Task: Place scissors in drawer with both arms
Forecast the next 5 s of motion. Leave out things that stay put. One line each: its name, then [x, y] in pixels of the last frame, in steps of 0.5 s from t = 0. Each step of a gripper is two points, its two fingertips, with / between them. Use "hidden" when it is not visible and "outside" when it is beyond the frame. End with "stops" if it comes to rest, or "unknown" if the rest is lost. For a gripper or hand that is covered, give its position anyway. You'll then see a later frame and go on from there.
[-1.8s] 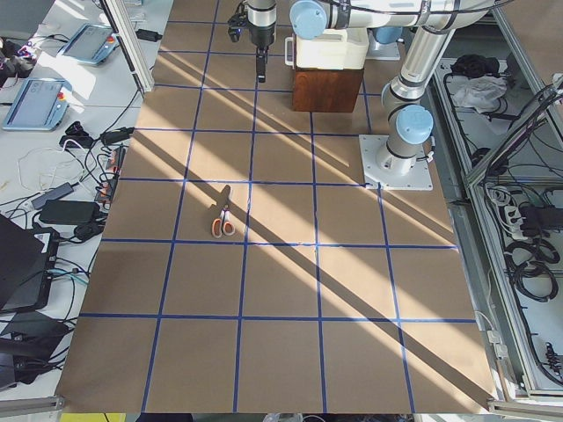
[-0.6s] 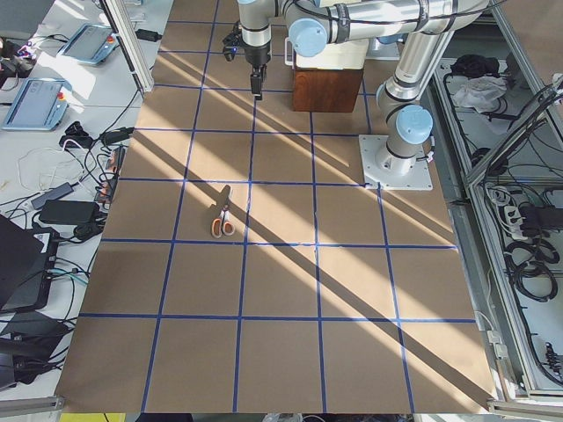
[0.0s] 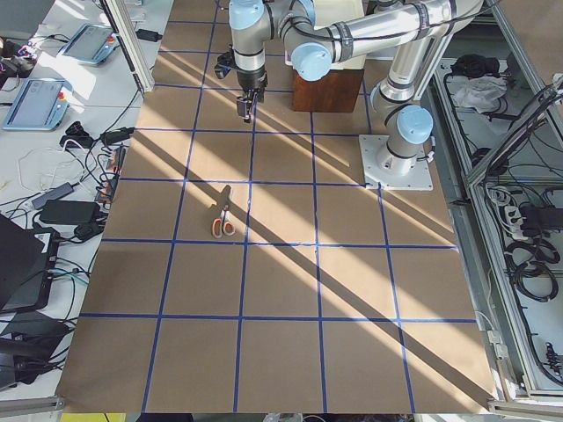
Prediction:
orange-handled scissors: [224, 216] [224, 216] [224, 216] [224, 216] [224, 216] [224, 216] [224, 216] [224, 216] [223, 216] [222, 214] [216, 195]
wooden drawer with white handle: [314, 59] [314, 59] [314, 59] [314, 59] [314, 59] [313, 59] [310, 59] [305, 59] [298, 58] [292, 58] [288, 58]
left gripper: [246, 122]/[261, 103] [232, 149]/[256, 134] [219, 173]/[251, 164] [215, 188]/[246, 181] [210, 206]/[241, 203] [211, 212]/[238, 210] [214, 215]/[235, 213] [216, 216]/[231, 215] [218, 215]/[228, 215] [218, 212]/[223, 212] [213, 193]/[218, 193]
right gripper: outside outside [263, 52]/[283, 42] [267, 54]/[286, 44] [273, 58]/[290, 47] [274, 59]/[289, 49] [274, 59]/[287, 49] [269, 60]/[281, 50] [261, 61]/[274, 51] [254, 62]/[267, 52] [250, 61]/[264, 51]

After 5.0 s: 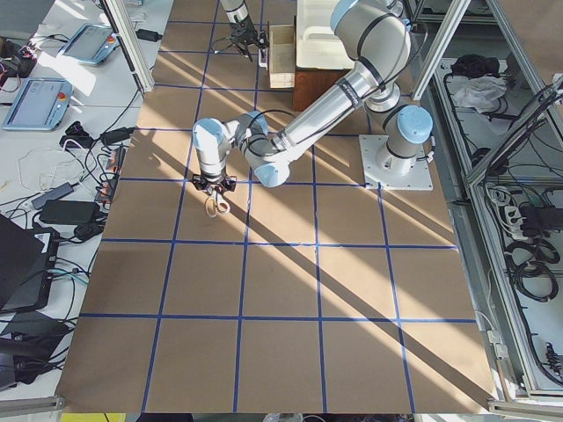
orange-handled scissors: [216, 197] [217, 167] [220, 151] [221, 149] [223, 147] [224, 143] [224, 139] [225, 134] [228, 120] [234, 95] [250, 67]
wooden drawer with white handle: [289, 58] [283, 58] [279, 58] [277, 58] stops
left gripper: [213, 194]/[218, 194] [214, 164]/[219, 164] [217, 148]/[223, 148] [219, 145]/[224, 145] [220, 143]/[225, 143] [221, 139]/[226, 139] [222, 135]/[227, 135] [222, 130]/[228, 130] [225, 116]/[230, 116] [231, 91]/[237, 91] [249, 63]/[254, 64]
right gripper: [251, 61]/[264, 51] [244, 61]/[258, 52] [239, 59]/[254, 53] [234, 57]/[251, 52] [228, 56]/[248, 51] [226, 47]/[247, 43] [225, 32]/[246, 31] [225, 17]/[245, 19] outside outside outside

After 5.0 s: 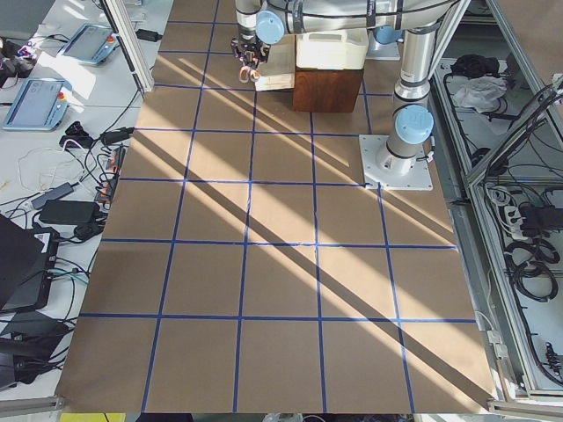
orange-handled scissors: [250, 68] [260, 61] [270, 55] [272, 58] [274, 60] [275, 63] stops
left gripper: [248, 63]/[253, 64] [258, 57]/[263, 58] [268, 52]/[273, 53] [269, 54]/[275, 55] [270, 57]/[277, 57] [271, 59]/[279, 59] [259, 51]/[273, 48] [247, 44]/[267, 37] [240, 49]/[257, 37] [239, 64]/[248, 48] [242, 79]/[246, 63]

